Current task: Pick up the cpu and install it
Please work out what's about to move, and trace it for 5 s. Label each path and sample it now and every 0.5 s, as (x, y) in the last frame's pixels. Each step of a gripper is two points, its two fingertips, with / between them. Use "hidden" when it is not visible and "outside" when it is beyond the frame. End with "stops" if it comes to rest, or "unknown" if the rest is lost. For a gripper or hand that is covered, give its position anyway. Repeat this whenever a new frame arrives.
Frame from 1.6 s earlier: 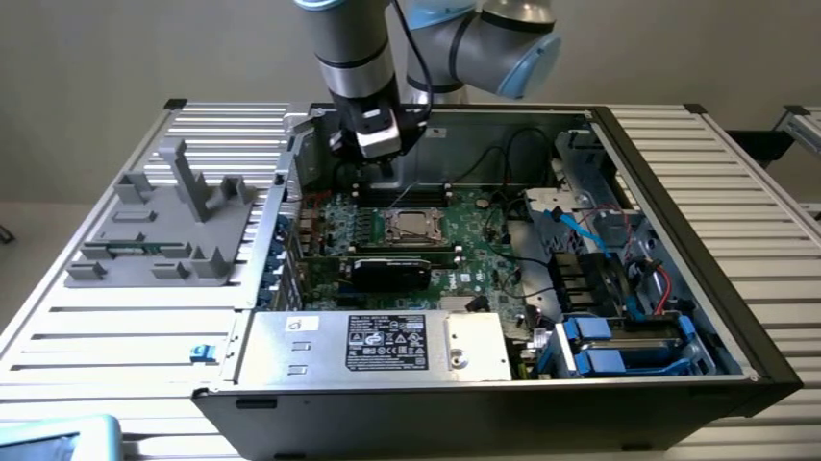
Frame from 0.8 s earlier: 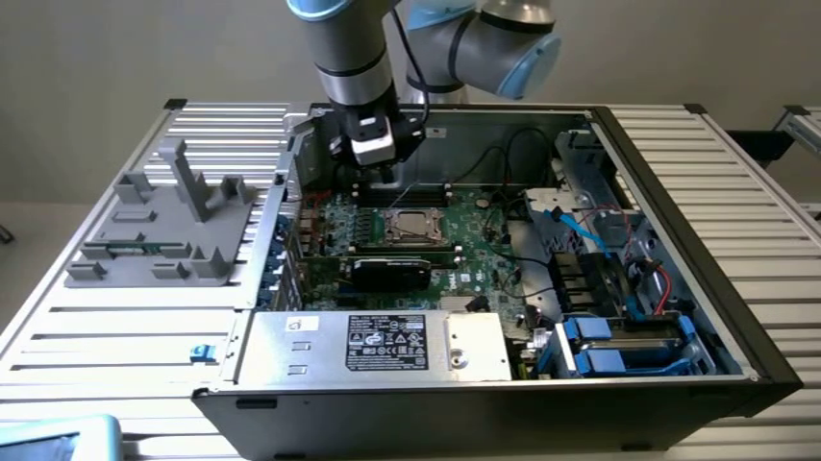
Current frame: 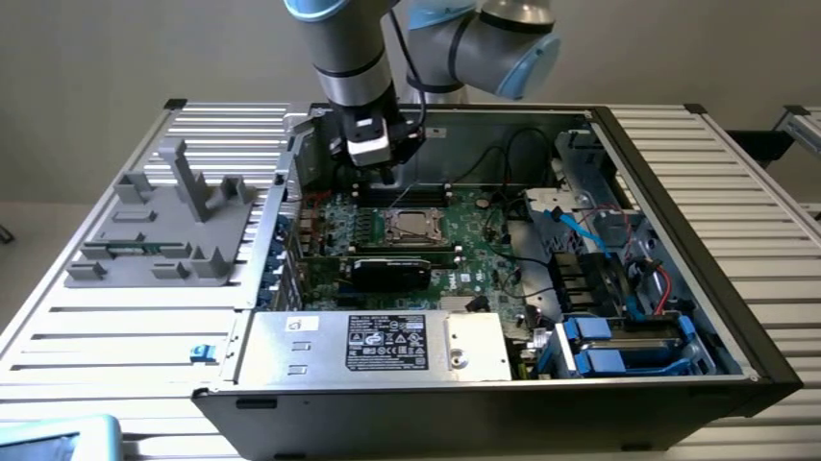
gripper: (388, 180)/(389, 180) (390, 183)/(390, 183) (391, 187)/(392, 187) (391, 189)/(392, 188) (390, 188)/(391, 188) (390, 188)/(390, 188) (389, 190)/(390, 190) (390, 194)/(390, 194) stops

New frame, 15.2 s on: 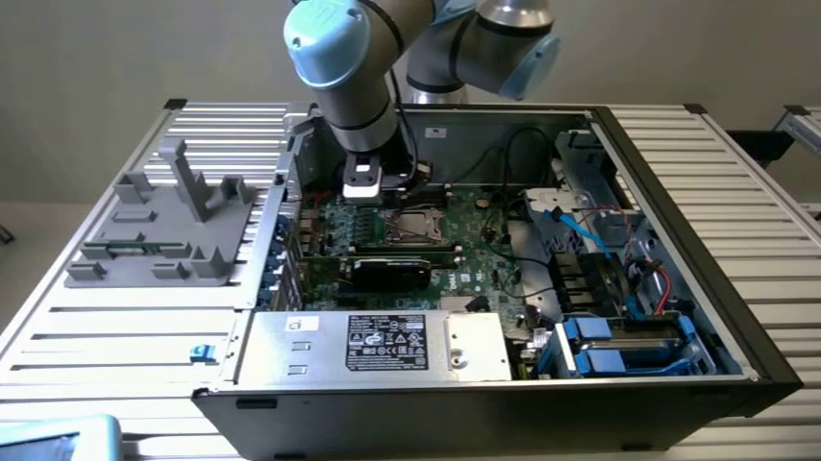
gripper: (399, 204)/(400, 204) (402, 204)/(403, 204) (404, 204)/(405, 204) (407, 204)/(408, 204) (409, 204)/(409, 204) (411, 204)/(412, 204) (413, 204)/(414, 204) (415, 204)/(416, 204) stops

